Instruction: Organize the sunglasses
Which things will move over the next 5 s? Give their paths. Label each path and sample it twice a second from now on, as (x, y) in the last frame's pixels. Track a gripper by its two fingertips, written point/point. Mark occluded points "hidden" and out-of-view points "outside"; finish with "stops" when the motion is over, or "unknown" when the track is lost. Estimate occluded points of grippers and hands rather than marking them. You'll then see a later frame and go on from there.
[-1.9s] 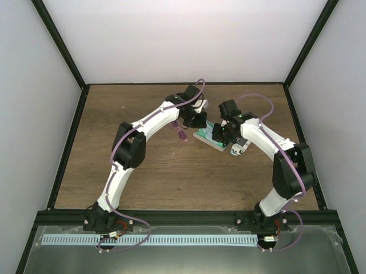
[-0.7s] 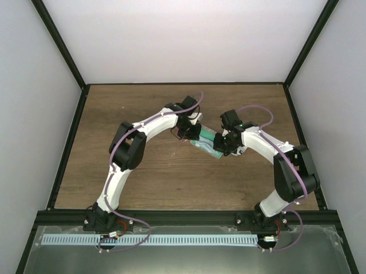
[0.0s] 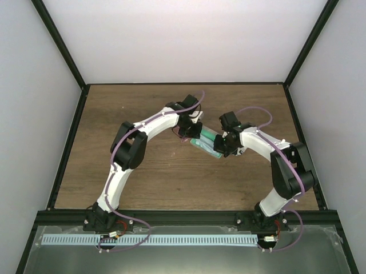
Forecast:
pink sunglasses: (180, 130) (180, 130) (180, 130) (180, 130) hidden hidden (179, 130) (178, 129) (179, 127) (180, 126) (180, 122)
left gripper: (200, 138)/(197, 139) (199, 140)/(196, 142) (199, 141)/(196, 143) (201, 142)/(198, 143) (201, 142)/(198, 143) (196, 140)/(193, 142) (172, 134)/(171, 136) (163, 136)/(161, 138) (159, 137)/(157, 139) (160, 137)/(158, 139) (161, 132)/(159, 135)
right gripper: (214, 149)/(217, 152) (213, 150)/(215, 153) (213, 150)/(216, 153) (214, 149)/(216, 152) (215, 147)/(217, 150) (210, 143)/(212, 146) (191, 140)/(193, 143) (178, 133)/(183, 136) (174, 129)/(179, 132) (176, 128)/(180, 131) (176, 125)/(179, 128)

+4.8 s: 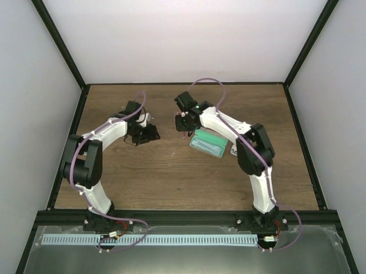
pink sunglasses: (181, 124) (178, 117) (175, 110) (173, 111) (171, 113) (174, 111) (175, 112) (177, 119) (181, 125) (184, 127) (185, 126)
left gripper: (160, 137)/(158, 139) (163, 121)/(160, 127) (166, 104)/(162, 114) (170, 104)/(166, 112) (174, 103)/(171, 109) (179, 102)/(177, 106) (181, 104)/(180, 107) (185, 110)/(184, 113) (190, 117)/(189, 120) (192, 119)/(191, 122) (193, 120)/(193, 122)
right gripper: (177, 128)/(180, 131) (175, 119)/(178, 124) (174, 111)/(176, 117) (172, 112)/(174, 118) (170, 112)/(172, 119) (173, 110)/(174, 118) (183, 106)/(184, 111) (187, 103)/(189, 107) (186, 106)/(191, 112) (186, 107)/(192, 115) (188, 108)/(193, 115)

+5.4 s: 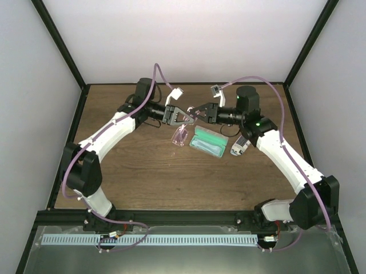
pink sunglasses: (185, 126) (185, 125) (192, 127) (206, 132) (220, 138) (224, 138) (225, 139) (224, 141) (219, 148) (213, 147) (210, 147)
left gripper: (194, 120)/(193, 122) (194, 120)/(193, 122) (186, 113)/(185, 115) (178, 111)/(177, 113) (187, 132)/(186, 134) (191, 140)/(189, 143) (196, 149)/(195, 151) (191, 150)/(190, 152) (184, 146)/(183, 148) stops
right gripper: (190, 110)/(193, 115) (191, 111)/(193, 114) (201, 115)/(202, 118) (218, 123)/(219, 126) (233, 132)/(233, 135) (237, 134)/(236, 137) (238, 134)/(237, 138) (237, 137)/(236, 140) (232, 145)/(230, 147) (227, 144)/(224, 146) (223, 143)/(221, 146)

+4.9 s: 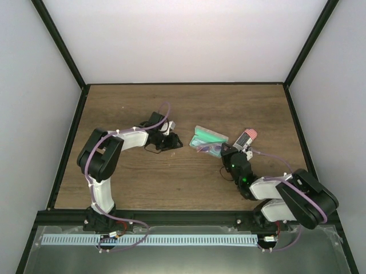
left gripper: (183, 145)/(182, 147) (183, 145)/(182, 147) (183, 145)/(182, 147) (184, 144)/(183, 146) (185, 142)/(184, 144) (189, 136)/(188, 139) (190, 135)/(189, 137) (190, 135)/(189, 137) (190, 135)/(189, 137) (189, 135)/(188, 137) (184, 140)/(182, 142)
right gripper: (224, 144)/(221, 146) (222, 142)/(219, 144) (223, 140)/(217, 146) (218, 138)/(212, 144) (219, 142)/(214, 148) (221, 146)/(217, 151) (219, 144)/(215, 149) (207, 141)/(203, 146) (209, 141)/(206, 146) (206, 138)/(204, 142) (208, 129)/(206, 133)

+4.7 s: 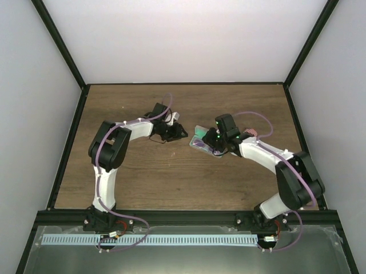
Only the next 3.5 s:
green-lined glasses case: (209, 142) (209, 142) (209, 142) (208, 144) (203, 147) (197, 147) stops
left gripper: (188, 135)/(187, 137) (180, 145)/(178, 147) (200, 158)/(199, 160) (203, 154)/(201, 157) (195, 152)/(193, 155) (189, 151)/(187, 153) (186, 137)/(184, 140) (184, 126)/(182, 129)
right gripper: (205, 136)/(202, 140) (212, 122)/(210, 126) (209, 119)/(208, 122) (207, 126)/(206, 130) (203, 131)/(201, 135) (190, 138)/(189, 141) (188, 131)/(187, 134) (189, 123)/(188, 127)

